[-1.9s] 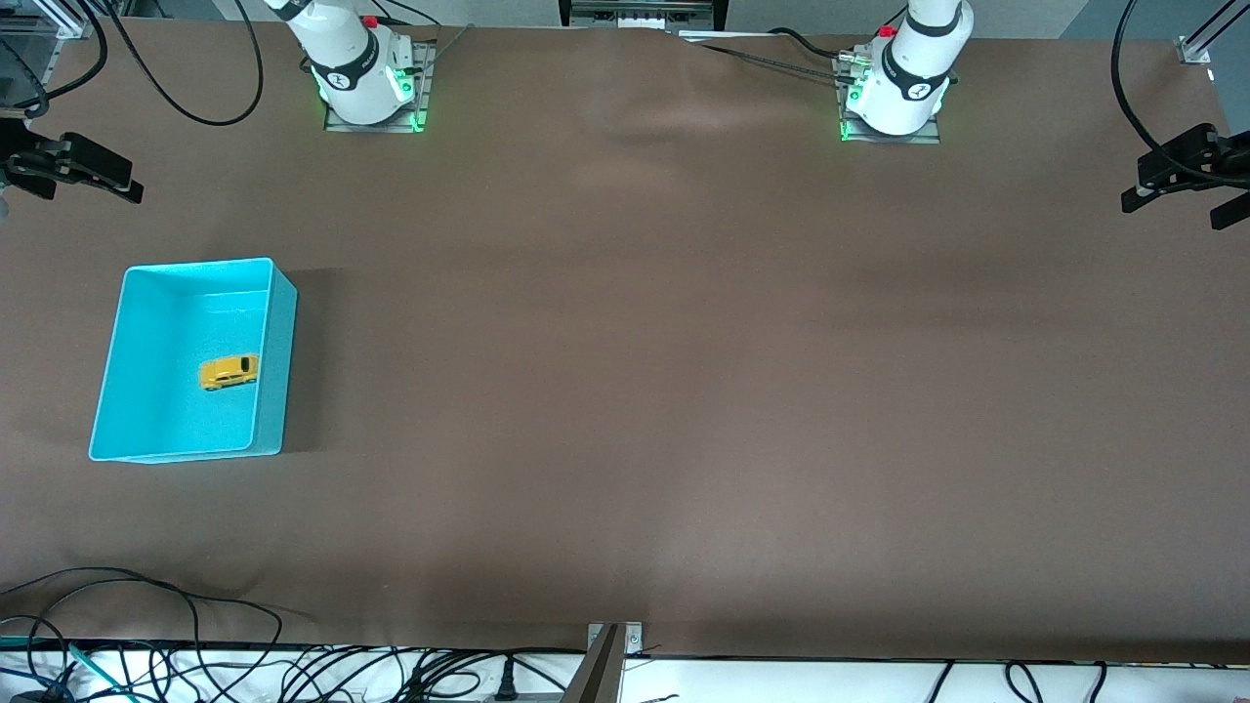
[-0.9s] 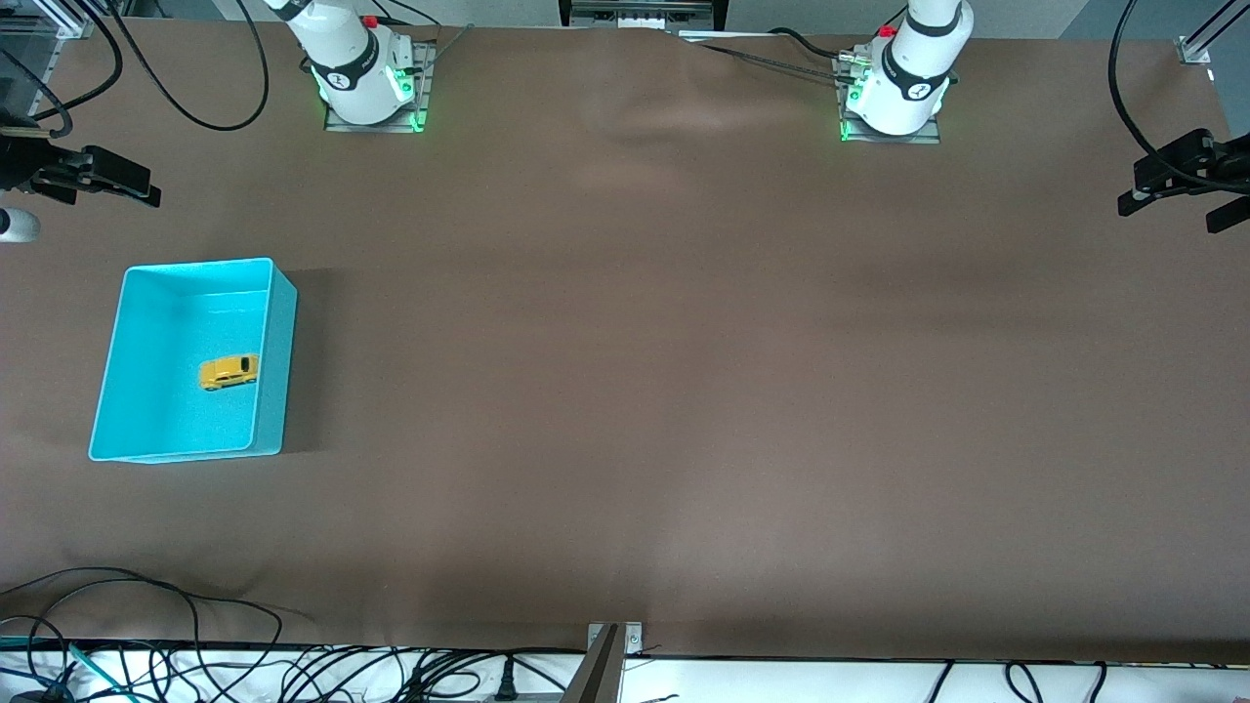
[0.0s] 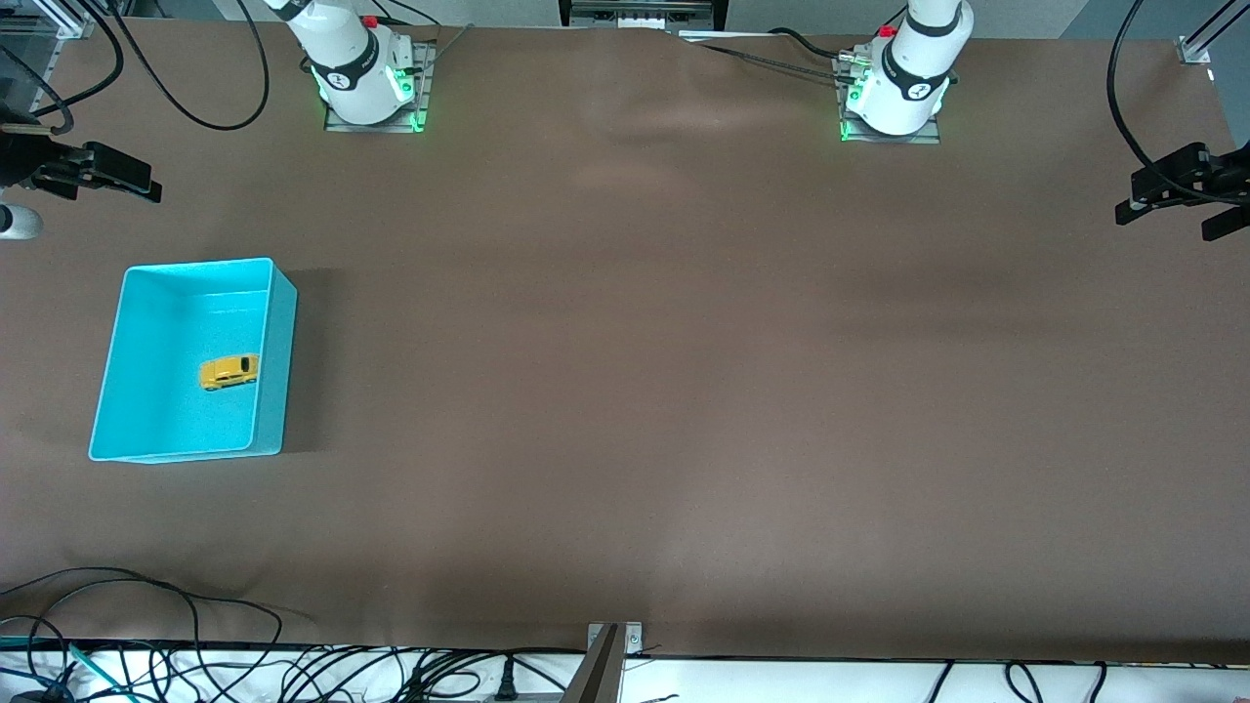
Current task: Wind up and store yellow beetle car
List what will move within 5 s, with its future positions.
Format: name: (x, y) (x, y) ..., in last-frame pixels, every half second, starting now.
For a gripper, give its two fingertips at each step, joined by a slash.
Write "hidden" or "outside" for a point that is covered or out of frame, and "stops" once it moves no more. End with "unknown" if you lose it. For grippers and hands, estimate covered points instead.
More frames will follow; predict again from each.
robot's left gripper: (1121, 215)/(1201, 230) (1126, 215)/(1206, 229) (1118, 208)/(1197, 224) (1115, 206)/(1194, 222) (1110, 201)/(1189, 217) (1114, 199)/(1192, 215) (1114, 199)/(1192, 215) (1113, 199)/(1192, 215) (1115, 199)/(1193, 215) (1107, 188)/(1186, 205) (1108, 185)/(1187, 202)

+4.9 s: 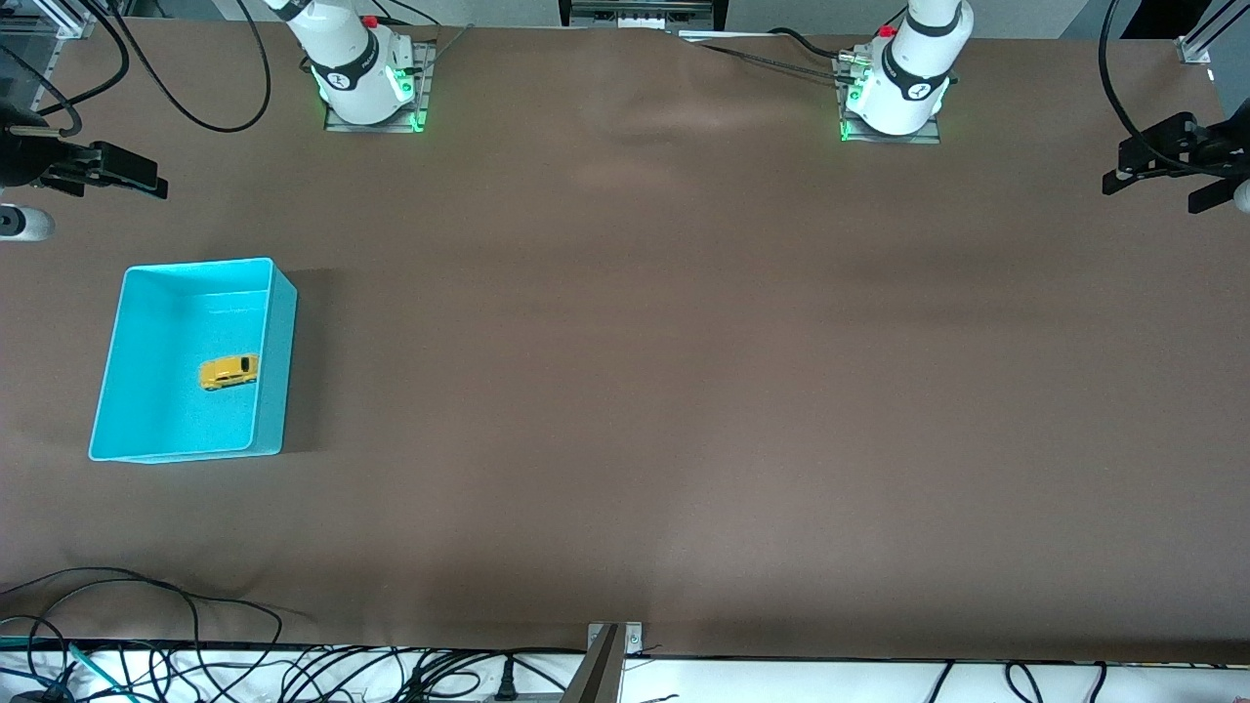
robot's left gripper: (1108, 185)/(1187, 202) (1110, 185)/(1189, 202) (1116, 185)/(1195, 202) (1123, 188)/(1203, 203) (1127, 191)/(1209, 205) (1127, 191)/(1209, 205) (1129, 191)/(1211, 205) (1145, 176)/(1231, 187) (1163, 93)/outside (1139, 87)/(1230, 105) (1139, 87)/(1230, 105)
robot's right gripper: (86, 189)/(162, 190) (84, 189)/(160, 190) (84, 188)/(160, 190) (84, 188)/(160, 190) (85, 185)/(161, 187) (85, 185)/(160, 187) (86, 186)/(161, 188) (87, 188)/(161, 189) (74, 186)/(148, 189) (56, 182)/(129, 189) (56, 182)/(129, 189)

